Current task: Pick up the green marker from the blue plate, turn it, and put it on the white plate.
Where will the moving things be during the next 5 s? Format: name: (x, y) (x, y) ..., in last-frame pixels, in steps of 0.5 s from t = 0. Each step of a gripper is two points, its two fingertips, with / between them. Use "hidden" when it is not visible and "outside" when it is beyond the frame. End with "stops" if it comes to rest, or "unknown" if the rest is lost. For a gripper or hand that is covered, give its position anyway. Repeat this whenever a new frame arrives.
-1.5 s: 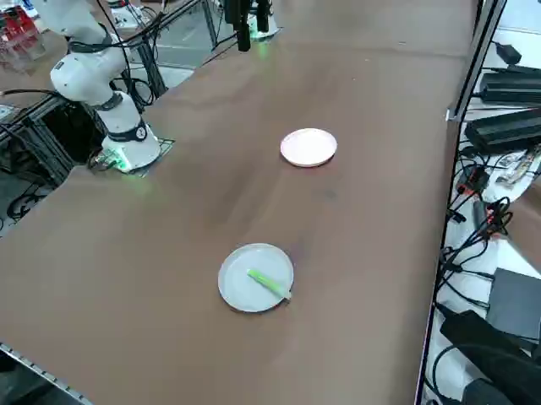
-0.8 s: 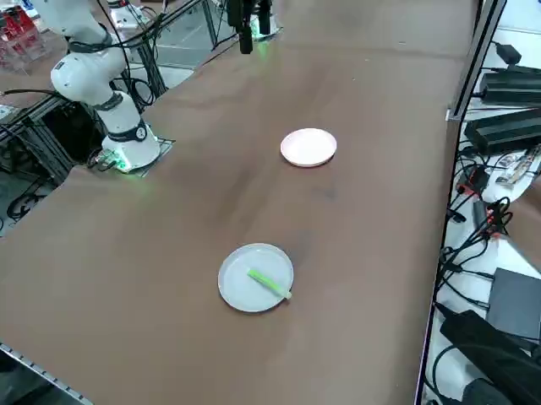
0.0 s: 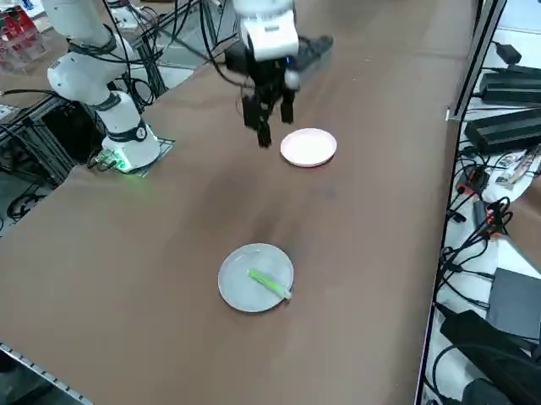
green marker: (270, 284) (270, 284) (270, 284) (270, 284) (270, 284) (270, 284) (273, 272) (276, 259) (284, 229) (298, 181) (311, 134)
gripper: (265, 146)/(288, 123) (271, 216)/(291, 189) (262, 266)/(282, 238) (260, 285)/(278, 260) (260, 293)/(275, 272) (262, 296)/(274, 279) (267, 291)/(272, 285) (270, 277)/(274, 272) (284, 218)/(288, 213) (300, 155)/(305, 152) (311, 131)/(315, 129)

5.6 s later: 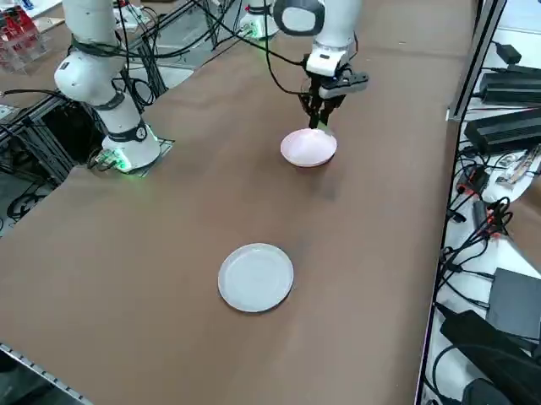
green marker: (319, 123) (323, 130) (320, 134) (316, 138) (312, 141) (309, 143) (310, 145) (311, 147) (316, 149) (321, 150) (321, 150)
gripper: (316, 127)/(320, 126) (319, 134)/(325, 134) (317, 138)/(322, 139) (312, 141)/(317, 142) (309, 145)/(313, 146) (308, 146)/(312, 147) (307, 146)/(312, 147) (301, 146)/(316, 149) (299, 136)/(326, 138) (300, 120)/(329, 114) (302, 114)/(327, 100)

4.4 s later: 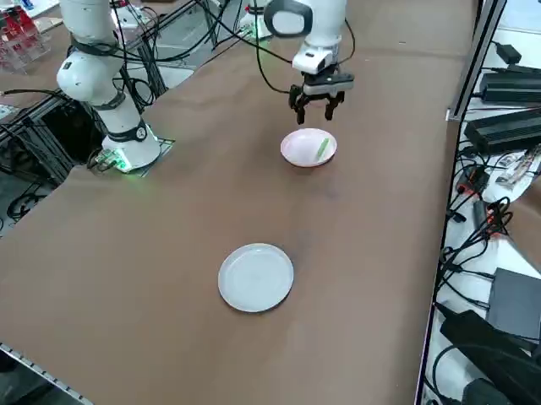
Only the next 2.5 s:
gripper: (300, 123)/(328, 120) (302, 115)/(329, 103) (292, 112)/(313, 92) (277, 88)/(298, 67) (249, 66)/(272, 46) (240, 58)/(263, 39)

